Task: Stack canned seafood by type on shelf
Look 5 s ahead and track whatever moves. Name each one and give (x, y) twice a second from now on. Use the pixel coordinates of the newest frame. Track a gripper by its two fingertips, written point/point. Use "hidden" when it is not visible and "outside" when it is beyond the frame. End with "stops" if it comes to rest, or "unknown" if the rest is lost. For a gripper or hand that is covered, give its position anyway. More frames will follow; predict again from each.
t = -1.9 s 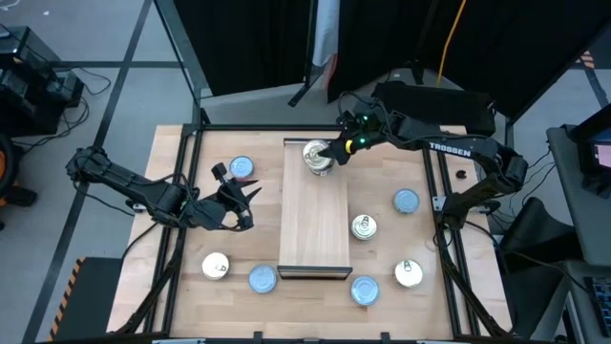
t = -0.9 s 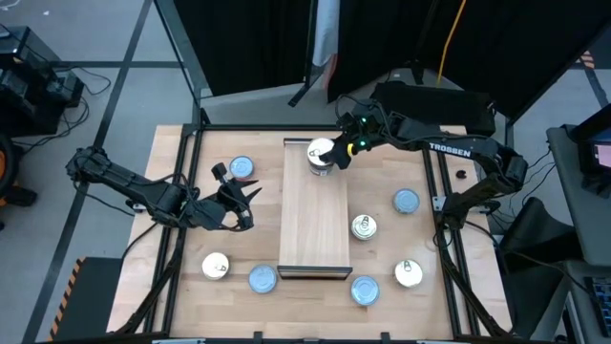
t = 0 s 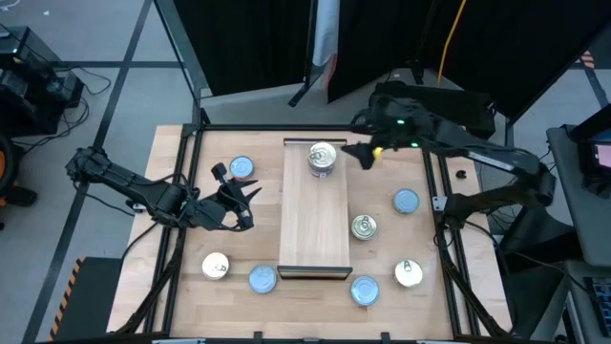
robot's left gripper: (258, 180)/(262, 187) (245, 170)/(249, 175) (247, 176)/(250, 181) (246, 176)/(250, 181) stops
robot's right gripper: (341, 148)/(350, 131) (388, 188)/(399, 172) (390, 212)/(404, 202) (391, 214)/(404, 206) (396, 213)/(402, 210) (400, 207)/(400, 207) (399, 205)/(399, 205) (398, 206)/(398, 206) (397, 206)/(397, 206) stops

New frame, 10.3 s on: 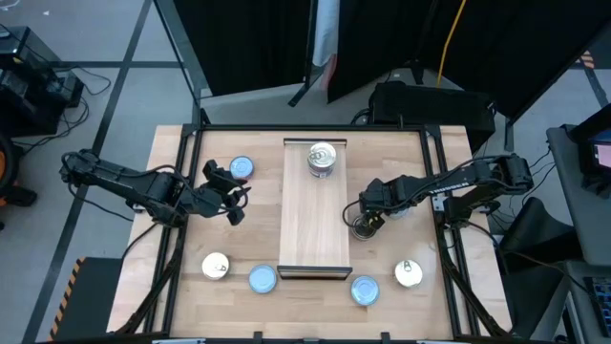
robot's right gripper: (384, 203)/(384, 203) (384, 203)/(384, 203) (381, 202)/(381, 202) (380, 203)/(380, 203) (378, 201)/(378, 201) (407, 211)/(407, 211) (409, 219)/(409, 219) (408, 218)/(408, 218) stops

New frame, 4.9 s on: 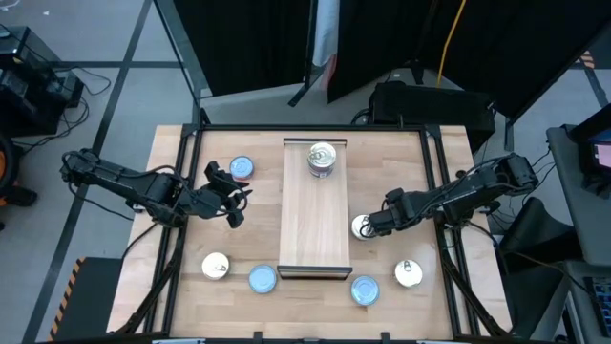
robot's right gripper: (402, 218)/(402, 218) (405, 221)/(405, 221) (406, 221)/(406, 221) (404, 226)/(404, 226) (402, 230)/(402, 230) (402, 230)/(402, 230) (420, 248)/(432, 243) (417, 247)/(439, 242) (409, 246)/(428, 242) (412, 242)/(420, 240) (405, 237)/(414, 234)

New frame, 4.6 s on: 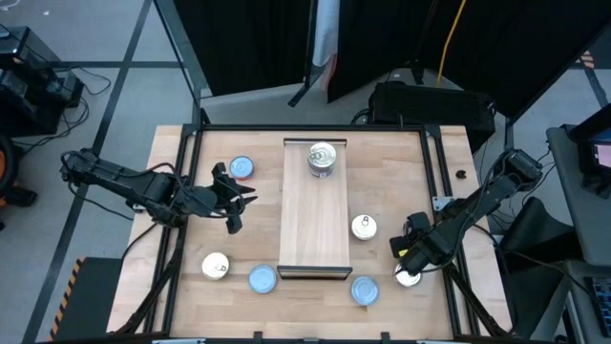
blue-lidded can: hidden hidden (359, 201) (322, 192) (310, 201) (313, 200) stops
robot's left gripper: (256, 190)/(258, 196) (256, 190)/(258, 196) (254, 183)/(257, 189) (254, 182)/(256, 189) (253, 182)/(256, 189) (252, 183)/(255, 190) (252, 185)/(255, 191) (252, 185)/(255, 192) (250, 190)/(252, 196) (242, 245)/(240, 252) (248, 271)/(247, 278)
robot's right gripper: (412, 241)/(420, 240) (399, 235)/(407, 232) (358, 205)/(364, 199) (319, 200)/(322, 192) (311, 203)/(313, 197) (317, 200)/(321, 196) (318, 202)/(323, 196) (320, 205)/(329, 195) (342, 197)/(351, 185) (369, 219)/(379, 200) (368, 249)/(377, 230)

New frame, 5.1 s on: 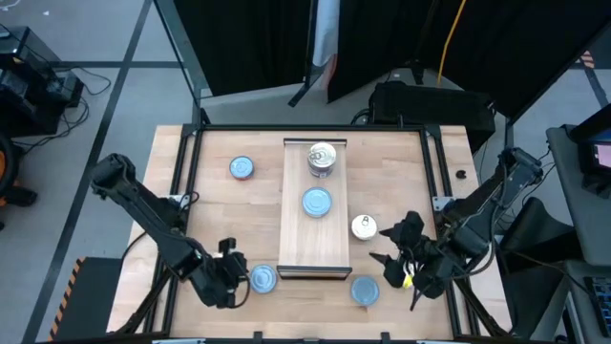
blue-lidded can: (263, 278) (263, 278) (263, 278) (263, 278) (263, 278) (263, 278) (258, 279) (252, 283) stops
robot's left gripper: (249, 272)/(249, 279) (251, 276)/(251, 282) (250, 280)/(250, 280) (251, 281)/(251, 282) (250, 282)/(250, 283) (249, 280)/(249, 281) (247, 281)/(247, 281) (243, 284)/(243, 284) (234, 301)/(234, 301) (248, 287)/(240, 298) (248, 294)/(235, 305)

